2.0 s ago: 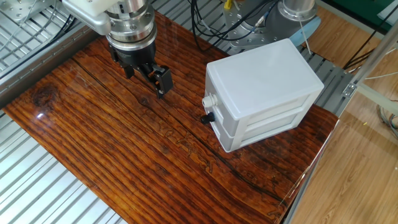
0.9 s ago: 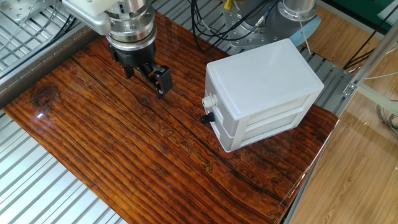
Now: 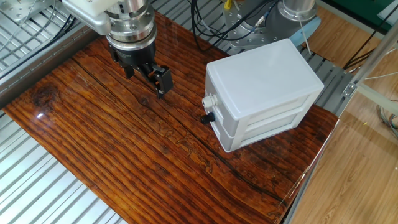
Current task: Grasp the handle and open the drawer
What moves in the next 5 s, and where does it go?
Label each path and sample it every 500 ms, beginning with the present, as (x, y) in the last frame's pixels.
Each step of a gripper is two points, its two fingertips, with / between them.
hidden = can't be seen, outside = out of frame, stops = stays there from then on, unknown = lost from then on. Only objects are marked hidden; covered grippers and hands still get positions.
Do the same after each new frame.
gripper: (160, 94)/(133, 76) (147, 89)/(146, 89) (141, 99)/(140, 99) (153, 106)/(153, 106) (168, 103)/(168, 102) (173, 99)/(172, 99) (172, 101)/(172, 100) (178, 101)/(178, 100) (187, 100)/(186, 100) (190, 98)/(190, 97) (192, 96)/(192, 95)

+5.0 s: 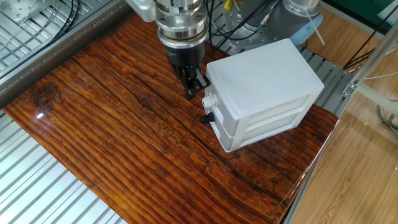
gripper: (192, 96)/(192, 95) (186, 98)/(186, 98) (178, 98)/(177, 97) (183, 98)/(180, 95) (188, 99)/(182, 93) (190, 97)/(184, 91) (196, 100)/(190, 93) (201, 104)/(193, 96) (203, 103)/(195, 95) (206, 103)/(199, 95) (208, 104)/(201, 96)

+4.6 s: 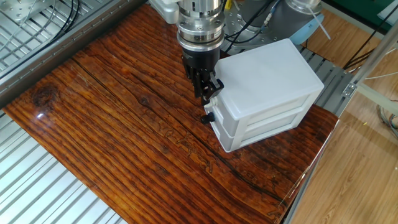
gripper: (207, 103)/(200, 95) (208, 104)/(201, 96) (208, 104)/(201, 96) (209, 105)/(202, 98) (210, 107)/(203, 99) (210, 106)/(203, 98) (210, 108)/(202, 98) (209, 110)/(201, 101) (210, 111)/(202, 102) (211, 110)/(203, 102) (209, 107)/(206, 105)

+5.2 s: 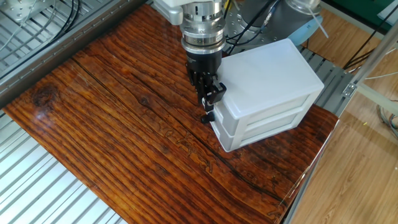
white plastic drawer with white knob: (258, 87) (257, 87) (255, 87) (253, 87) (253, 88) (252, 88) (252, 88) (251, 88) (251, 88) (249, 89) (248, 89)
gripper: (208, 107)/(206, 104) (206, 107)/(204, 105) (205, 109)/(203, 108) (203, 107)/(201, 105) (203, 109)/(201, 107) (203, 109)/(200, 107) (202, 109)/(199, 106) (203, 110)/(199, 106) (202, 110)/(198, 106) (200, 112)/(196, 107) (198, 112)/(194, 108)

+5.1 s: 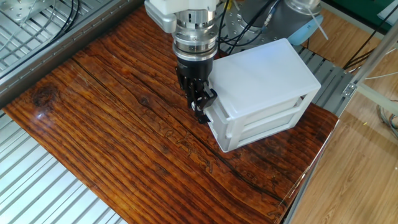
white plastic drawer with white knob: (248, 90) (246, 90) (244, 91) (242, 91) (240, 92) (238, 92) (236, 93) (234, 94) (231, 95) (229, 96) (227, 96)
gripper: (198, 112)/(194, 108) (197, 112)/(193, 108) (195, 114)/(191, 110) (193, 116)/(189, 111) (192, 116)/(188, 112) (190, 117)/(186, 112) (188, 118)/(184, 113) (185, 119)/(181, 115) (182, 120)/(178, 116) (179, 121)/(175, 117) (177, 122)/(173, 118)

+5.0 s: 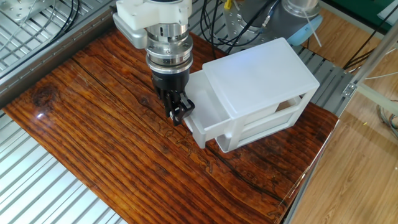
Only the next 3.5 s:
gripper: (177, 122)/(173, 118) (175, 122)/(171, 118) (173, 123)/(168, 118) (175, 124)/(167, 116) (175, 125)/(166, 116) (173, 124)/(164, 115) (169, 118)/(160, 110) (160, 105)/(160, 104)

